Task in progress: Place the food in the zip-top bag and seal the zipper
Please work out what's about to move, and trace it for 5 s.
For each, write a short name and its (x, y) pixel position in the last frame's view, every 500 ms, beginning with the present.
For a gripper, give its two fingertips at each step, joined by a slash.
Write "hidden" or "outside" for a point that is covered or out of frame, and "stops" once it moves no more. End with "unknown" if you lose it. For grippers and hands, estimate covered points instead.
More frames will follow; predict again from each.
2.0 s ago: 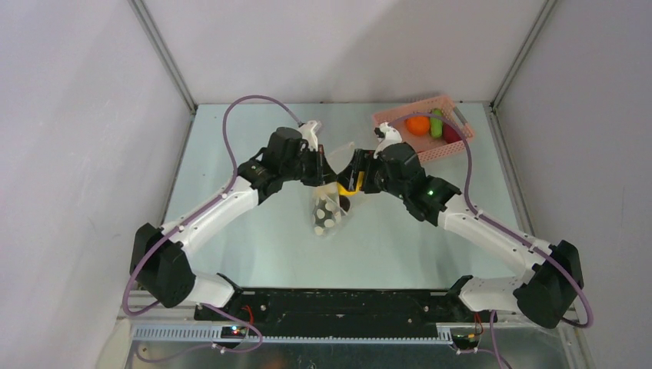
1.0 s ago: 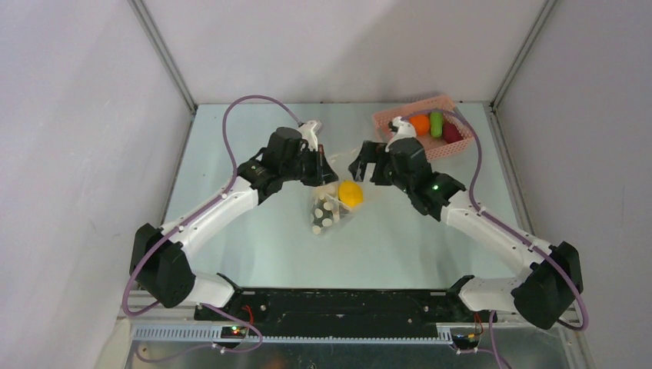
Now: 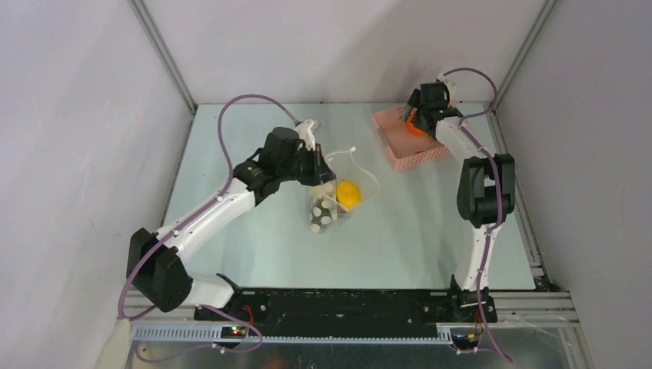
orange fruit: (418, 124) (418, 124) (417, 124) (416, 124) (409, 124) (408, 126) (406, 128) (405, 132) (406, 128) (410, 118) (382, 134)
right gripper: (402, 118)/(421, 130) (409, 113)/(424, 134) (411, 114)/(424, 136) (411, 112)/(424, 136) (411, 112)/(422, 137) (406, 114)/(419, 137) (403, 117)/(416, 139) (403, 121)/(415, 141) (406, 119)/(416, 138) (409, 108)/(419, 127) (378, 124)/(391, 142)

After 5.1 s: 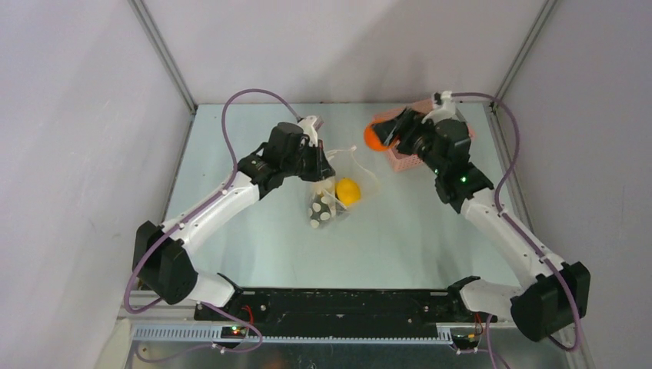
orange fruit: (379, 136) (349, 180) (348, 185) (340, 190) (333, 192) (329, 189) (327, 187) (327, 186) (328, 186) stops
right gripper: (374, 126)/(387, 144) (341, 174)/(354, 187) (339, 178)/(351, 189) (337, 183)/(350, 193) (352, 174)/(368, 183) (390, 150)/(407, 158) (411, 129)/(428, 134) (418, 123)/(436, 124) (420, 127)/(439, 125) (423, 126)/(439, 126) (427, 126)/(439, 126)

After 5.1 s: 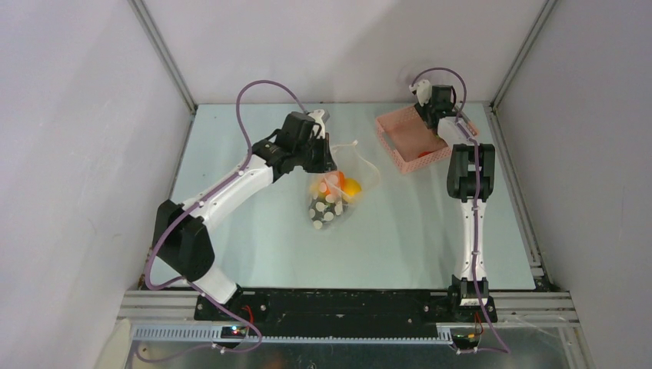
green vegetable: hidden (436, 123) (431, 113) (403, 110) (362, 145) (335, 169) (338, 175) (343, 183) (348, 200) stops
right gripper: (428, 126)/(439, 126) (429, 127)/(440, 125) (425, 111)/(437, 114) (395, 101)/(406, 116) (356, 141)/(366, 154) (329, 167)/(339, 179) (330, 171)/(341, 184) (332, 176)/(343, 188) (345, 180)/(361, 184) (396, 140)/(414, 144) (409, 132)/(426, 139)

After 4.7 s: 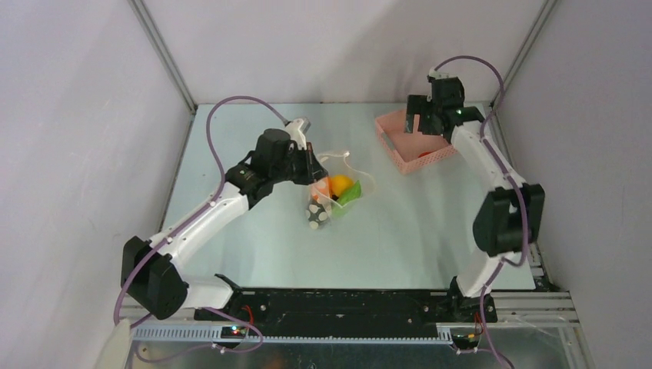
orange fruit: (321, 188) (322, 188) (323, 188) (329, 186) stops
purple sweet potato: hidden hidden (454, 133) (454, 133) hidden hidden (450, 139) (447, 163) (447, 172) stops
pink plastic basket: (426, 133) (426, 133) (426, 133) (425, 130) (424, 126) (425, 126) (425, 132) (426, 147) stops
right gripper: (409, 130)/(425, 133) (409, 133)/(427, 144) (411, 137)/(431, 152) (413, 143)/(435, 155) (412, 147)/(431, 157) (415, 146)/(427, 154) (410, 146)/(419, 153) (398, 152)/(405, 157) (388, 150)/(404, 148) (398, 142)/(419, 140) (407, 141)/(428, 139)

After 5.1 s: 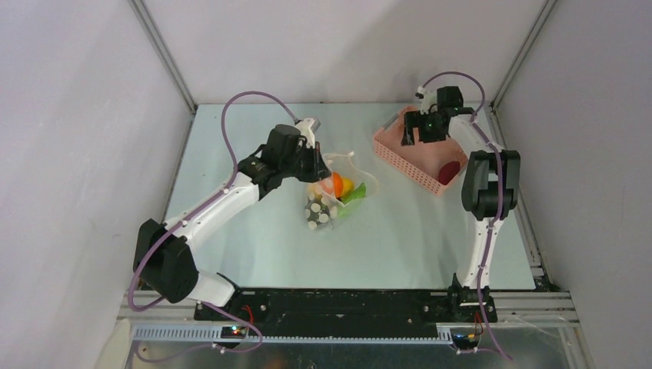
orange fruit: (331, 184) (331, 184) (331, 184) (331, 184) (331, 184) (328, 185) (324, 188) (320, 190) stops
red carrot: hidden (410, 168) (414, 166) (418, 165) (423, 149) (381, 141) (328, 171) (329, 184) (331, 200) (334, 199) (337, 199)
right gripper: (404, 144)/(425, 141) (399, 156)/(416, 150) (404, 162)/(418, 155) (410, 162)/(421, 157) (416, 137)/(425, 137) (375, 127)/(385, 142) (322, 159)/(332, 171) (325, 172)/(333, 184) (329, 182)/(340, 191) (356, 169)/(371, 177) (414, 153)/(430, 153)

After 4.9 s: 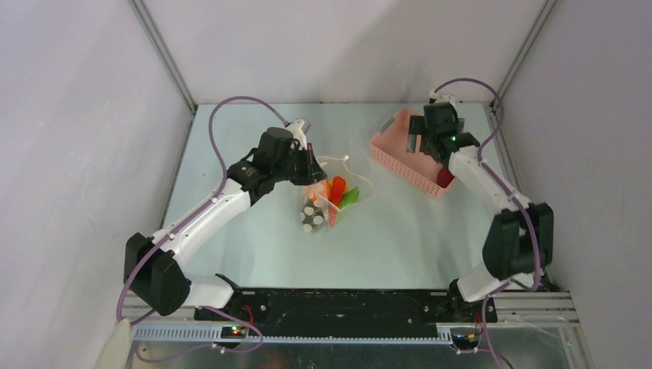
purple sweet potato: (447, 174) (447, 174) (449, 174) (451, 174) (453, 170) (453, 163) (427, 148) (365, 168) (340, 185) (340, 190) (340, 190)
right gripper: (411, 151)/(427, 153) (431, 163)/(447, 155) (435, 170)/(451, 161) (439, 172)/(453, 163) (447, 163)/(456, 158) (446, 156)/(455, 151) (423, 134)/(433, 141) (360, 151)/(373, 164) (334, 169)/(347, 181) (332, 188)/(351, 193) (348, 191)/(369, 196)

